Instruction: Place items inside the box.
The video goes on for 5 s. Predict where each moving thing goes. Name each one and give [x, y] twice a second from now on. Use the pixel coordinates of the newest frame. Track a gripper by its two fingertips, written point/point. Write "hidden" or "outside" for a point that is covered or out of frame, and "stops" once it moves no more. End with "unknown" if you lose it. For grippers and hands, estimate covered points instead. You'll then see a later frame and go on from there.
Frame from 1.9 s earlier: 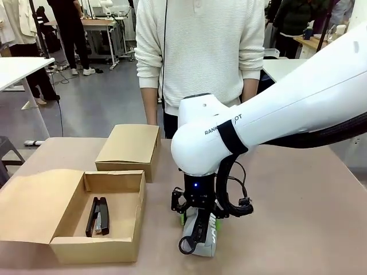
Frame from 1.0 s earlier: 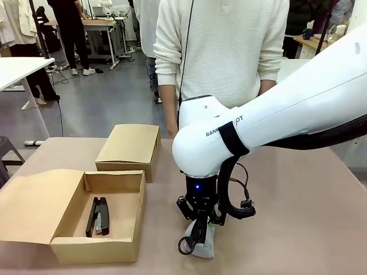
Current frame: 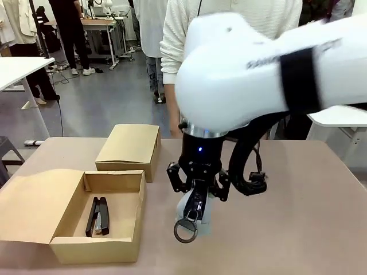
light blue zippered pencil case: [198, 192] [179, 182] [117, 177] [84, 190] [85, 194] [95, 199] [103, 206] [104, 207] stops
robot's right gripper: [196, 207]/[196, 207] [187, 202]/[187, 202] [107, 183]/[107, 183] [77, 198]/[77, 198] [82, 206]/[82, 206] [95, 210]/[95, 210] [104, 218]/[104, 218] [117, 218]/[93, 215] [120, 215]/[89, 211] [120, 209]/[88, 204] [125, 202]/[92, 196]

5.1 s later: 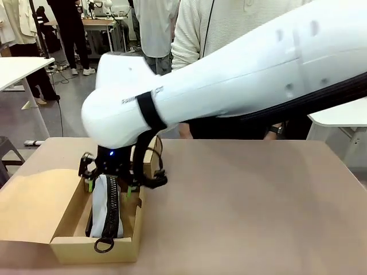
robot's left gripper: outside outside outside outside outside outside outside outside outside/[3, 146] outside/[4, 148] outside/[2, 144]
robot's right gripper: [128, 196]/[94, 190] [175, 170]/[141, 157] [164, 170]/[129, 158] [241, 139]/[216, 112] [324, 157]/[332, 120] [327, 157]/[342, 121] stops

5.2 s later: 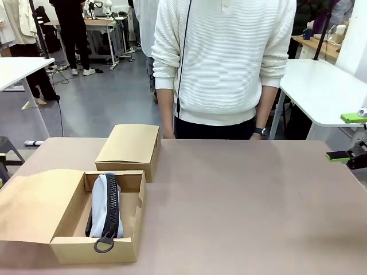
cardboard box with hinged lid: [75, 214] [75, 215] [76, 216] [76, 216] [75, 215] [75, 214] [74, 211] [72, 205] [80, 206] [89, 208] [99, 211]
robot's left gripper: [3, 181]/[7, 157] outside/[2, 177] [11, 216]/[17, 192] outside/[3, 187] outside [10, 216]/[16, 194] [8, 208]/[20, 185] [5, 204]/[22, 178] [16, 192]/[35, 165] [57, 182]/[71, 159] [82, 189]/[93, 167]

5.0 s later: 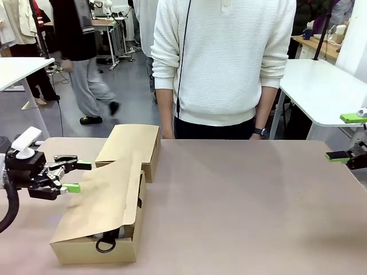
robot's left gripper: [82, 189]/[93, 167] [86, 181]/[95, 159] [113, 189]/[120, 167] [121, 193]/[128, 169] [121, 200]/[130, 175] [115, 199]/[124, 176] [73, 171]/[87, 157] [70, 164]/[83, 154] [72, 166]/[83, 162] [44, 137]/[61, 153] [48, 139]/[65, 155]

